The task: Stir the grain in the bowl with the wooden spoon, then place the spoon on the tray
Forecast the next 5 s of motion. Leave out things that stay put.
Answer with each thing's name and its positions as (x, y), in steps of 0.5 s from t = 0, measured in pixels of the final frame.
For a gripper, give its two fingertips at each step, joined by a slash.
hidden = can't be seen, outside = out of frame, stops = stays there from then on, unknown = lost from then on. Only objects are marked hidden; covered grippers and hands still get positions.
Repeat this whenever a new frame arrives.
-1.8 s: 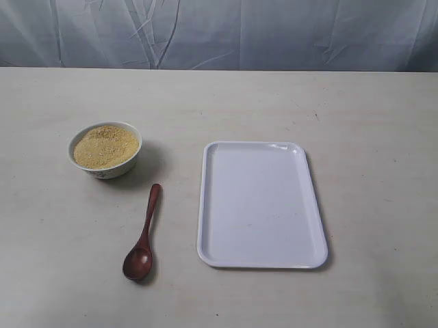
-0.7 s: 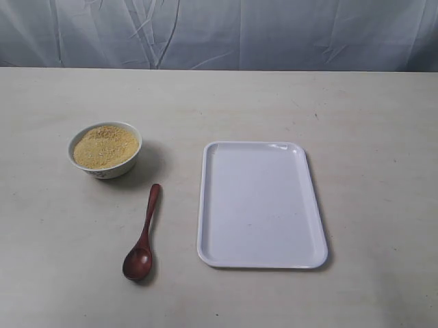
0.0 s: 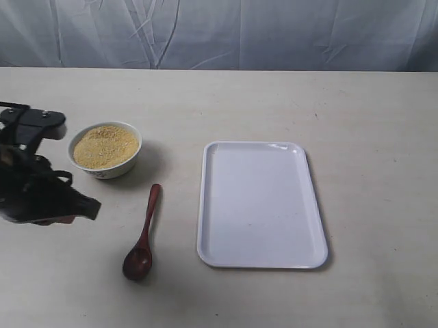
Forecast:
dark wooden spoon: (144, 236) (144, 236) (144, 236) (138, 236) (134, 230) (123, 166) (96, 93) (90, 117) (97, 131) stops
robot's left gripper: (72, 216)/(72, 216) (146, 196)/(147, 196) (141, 203)/(164, 209) (142, 209)/(165, 215) (150, 210)/(158, 212) (154, 122)/(163, 123) (80, 55)/(88, 50) (73, 105)/(78, 98) (70, 121)/(81, 106) (29, 107)/(48, 89) (2, 116)/(25, 100)

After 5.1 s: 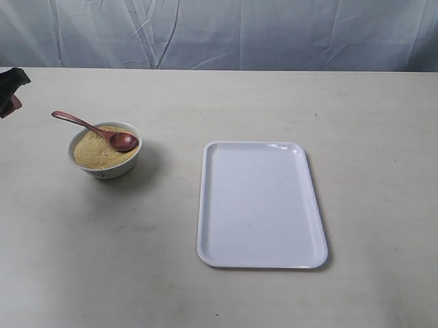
dark wooden spoon: (99, 132) (99, 132) (99, 132) (99, 132) (99, 132) (99, 132) (99, 131) (99, 124) (78, 86) (67, 95) (73, 119)
robot's left gripper: outside/(20, 99) (11, 146)/(35, 131) (40, 115)/(55, 96) (25, 122)/(31, 100) (54, 131)/(57, 107) (67, 126)/(69, 103) (78, 118)/(78, 103) (79, 108)/(79, 104) (63, 52)/(62, 47) (48, 72)/(53, 70) (63, 91)/(68, 89)

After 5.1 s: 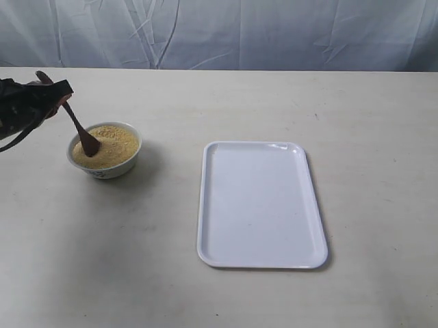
dark wooden spoon: (75, 122) (77, 119) (60, 104) (70, 113) (78, 119) (79, 119) (80, 118) (78, 100) (88, 118) (85, 104) (91, 112)
robot's left gripper: (65, 93)/(69, 91) (64, 89)/(68, 87) (51, 74)/(55, 72) (61, 91)/(65, 89) (66, 87)/(70, 85) (55, 70)/(60, 68) (70, 89)/(74, 88) (66, 69)/(70, 67) (83, 86)/(87, 85) (72, 73)/(77, 72) (93, 80)/(97, 80)

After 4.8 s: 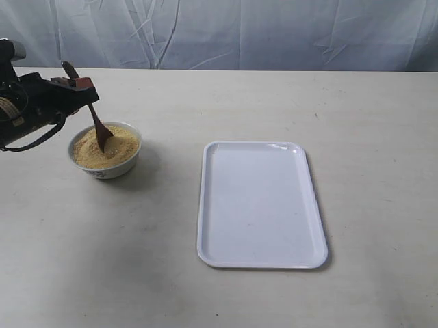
dark wooden spoon: (94, 115) (86, 107) (94, 105) (166, 127) (217, 149) (235, 170) (254, 192) (255, 199) (248, 198) stops
robot's left gripper: (87, 84)/(92, 84) (83, 67)/(88, 67) (73, 65)/(78, 65) (151, 67)/(156, 65) (237, 130)/(241, 128) (261, 157)/(265, 154) (256, 164)/(271, 155) (242, 172)/(258, 169) (230, 169)/(247, 168) (236, 142)/(236, 142) (59, 43)/(60, 43)

